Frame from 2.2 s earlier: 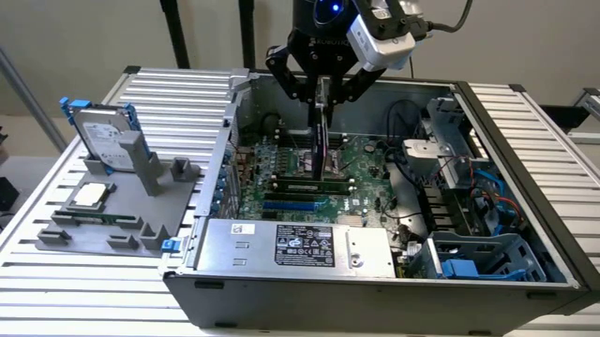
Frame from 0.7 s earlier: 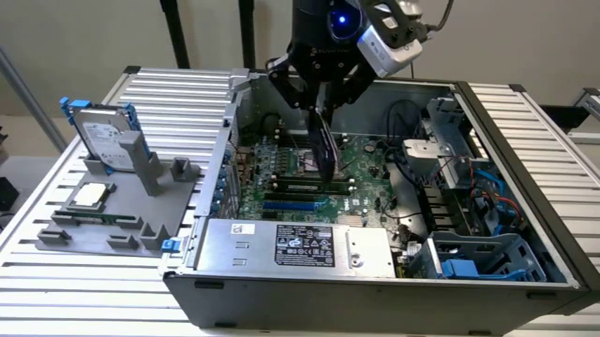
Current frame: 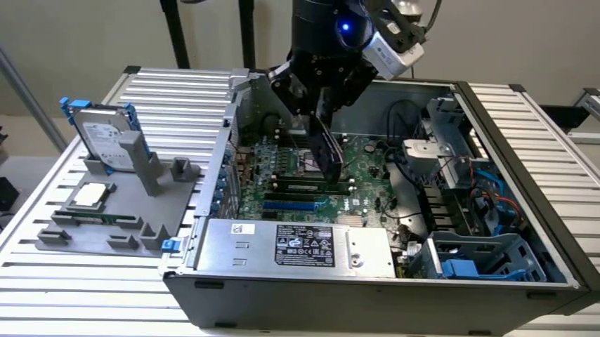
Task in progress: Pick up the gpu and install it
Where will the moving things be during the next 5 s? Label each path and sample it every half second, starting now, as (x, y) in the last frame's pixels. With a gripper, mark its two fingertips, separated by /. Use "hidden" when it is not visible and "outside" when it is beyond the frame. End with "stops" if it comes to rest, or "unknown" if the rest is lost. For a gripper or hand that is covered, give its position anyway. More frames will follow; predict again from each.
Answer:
graphics card: (317, 141) (316, 142) (315, 143) (315, 144) (314, 145) (313, 146) (313, 148) (312, 149) (311, 151) stops
gripper: (318, 132)/(318, 132) (317, 134)/(317, 134) (317, 136)/(317, 136) (316, 138)/(316, 138) (315, 140)/(315, 140) (315, 142)/(315, 142) (314, 145)/(314, 145) (313, 147)/(313, 147) (313, 149)/(313, 149) stops

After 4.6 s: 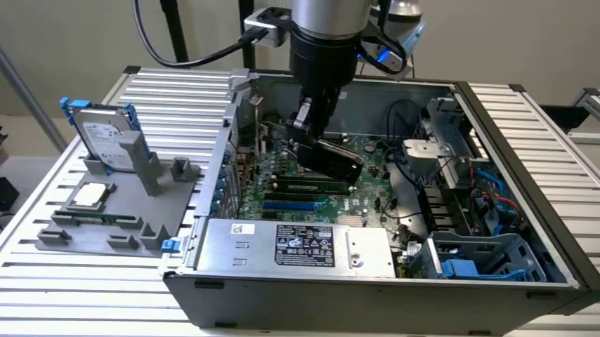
graphics card: (310, 153) (309, 153) (307, 155) (306, 156) (305, 159) (301, 163) (297, 167) (293, 172) (289, 176) (285, 180) (284, 184)
gripper: (312, 152)/(312, 152) (312, 154)/(312, 154) (311, 156)/(311, 156) (310, 158)/(310, 158) (310, 161)/(310, 161) (306, 165)/(306, 165) (297, 169)/(297, 169) (294, 173)/(294, 173) (292, 178)/(292, 178) (291, 181)/(291, 181) (291, 186)/(291, 186)

